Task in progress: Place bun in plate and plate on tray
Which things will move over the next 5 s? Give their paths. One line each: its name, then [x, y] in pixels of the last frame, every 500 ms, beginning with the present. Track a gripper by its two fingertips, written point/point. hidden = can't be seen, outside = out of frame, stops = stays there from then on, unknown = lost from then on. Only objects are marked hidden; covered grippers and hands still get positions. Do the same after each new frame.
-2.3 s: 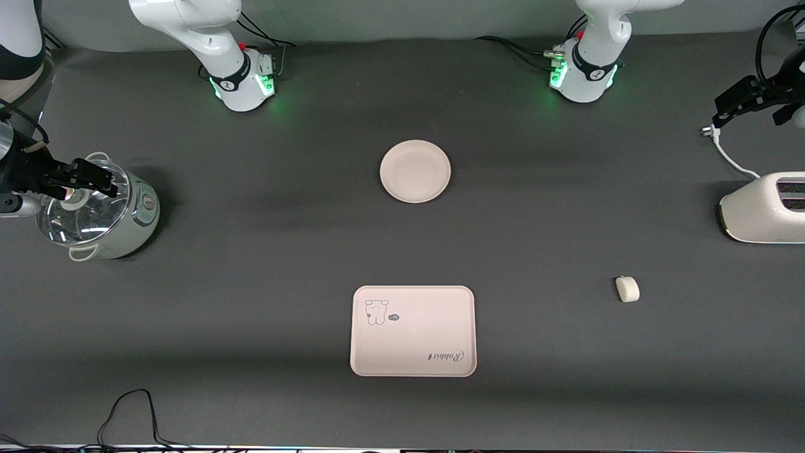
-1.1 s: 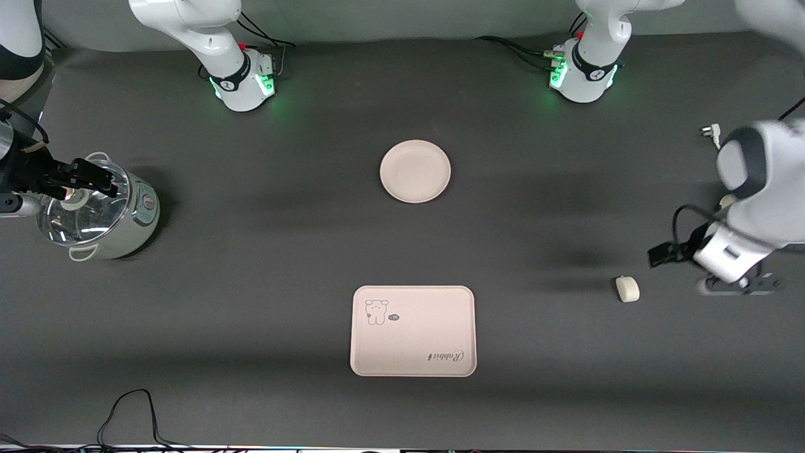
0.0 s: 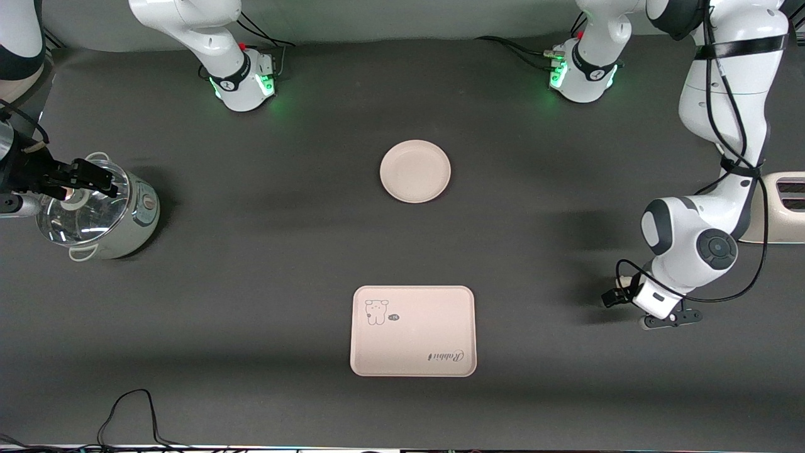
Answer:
small white bun: [628, 289] [628, 289] [628, 289] [630, 286] [624, 245] [613, 206] hidden hidden hidden hidden [413, 175]
robot's left gripper: [609, 304]/[640, 299] [608, 299]/[634, 295] [611, 291]/[635, 289] [623, 291]/[628, 291] [638, 249]/[644, 248] [545, 189]/[553, 188] [433, 180]/[441, 179] [407, 176]/[414, 174] [404, 176]/[424, 173] [398, 176]/[428, 172] [416, 182]/[452, 175]

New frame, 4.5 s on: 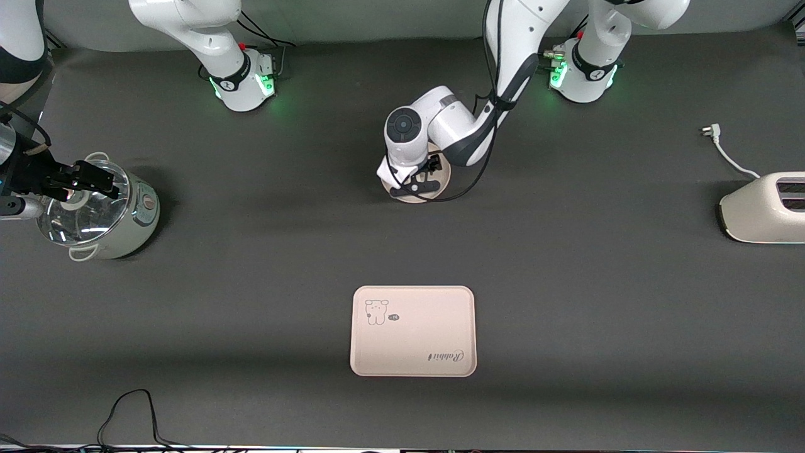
robot's left gripper: [398, 176]/[429, 172] [420, 182]/[457, 176] [519, 203]/[563, 193] [662, 209]/[710, 198] [703, 192]/[755, 184] [700, 183]/[752, 175] [699, 182]/[752, 175] [698, 183]/[751, 176] [698, 183]/[751, 177] [695, 183]/[748, 177] [702, 184]/[756, 180]
robot's right gripper: [69, 197]/[115, 195] [77, 197]/[124, 194] [143, 190]/[187, 187] [258, 153]/[302, 154] [329, 112]/[370, 108] [341, 92]/[380, 85] [345, 123]/[381, 118] [359, 149]/[391, 145] [366, 167]/[395, 163] [366, 173]/[394, 170] [371, 175]/[390, 173]

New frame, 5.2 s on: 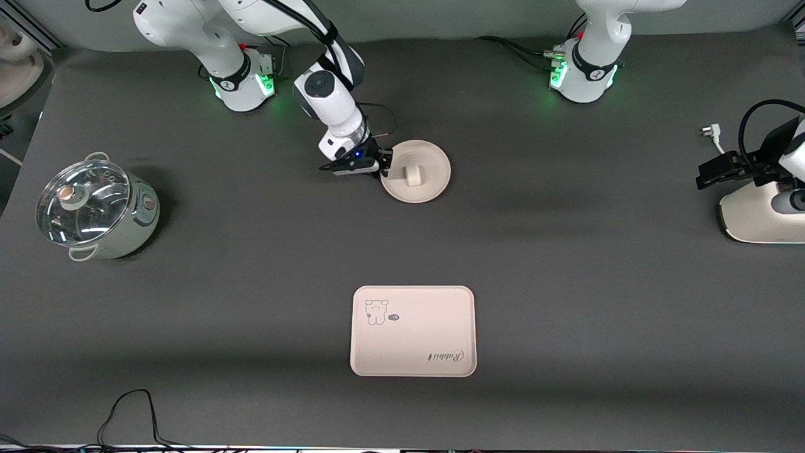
small white bun: [413, 175] [413, 176] [415, 178] [413, 169] [411, 202] [412, 259] [417, 318] [414, 329] stops
round white plate: [415, 171] [415, 173] [418, 175] [417, 164] [414, 198] [415, 255] [421, 313] [418, 325] stops
robot's right gripper: [376, 176]/[386, 174] [382, 175]/[384, 175] [384, 176]/[385, 176] [378, 165]/[379, 164] [368, 190]/[370, 190] [375, 256]/[377, 256] [379, 313]/[381, 313] [379, 318]/[381, 319] [381, 321]/[382, 322] [375, 321]/[389, 324] [345, 304]/[378, 310]

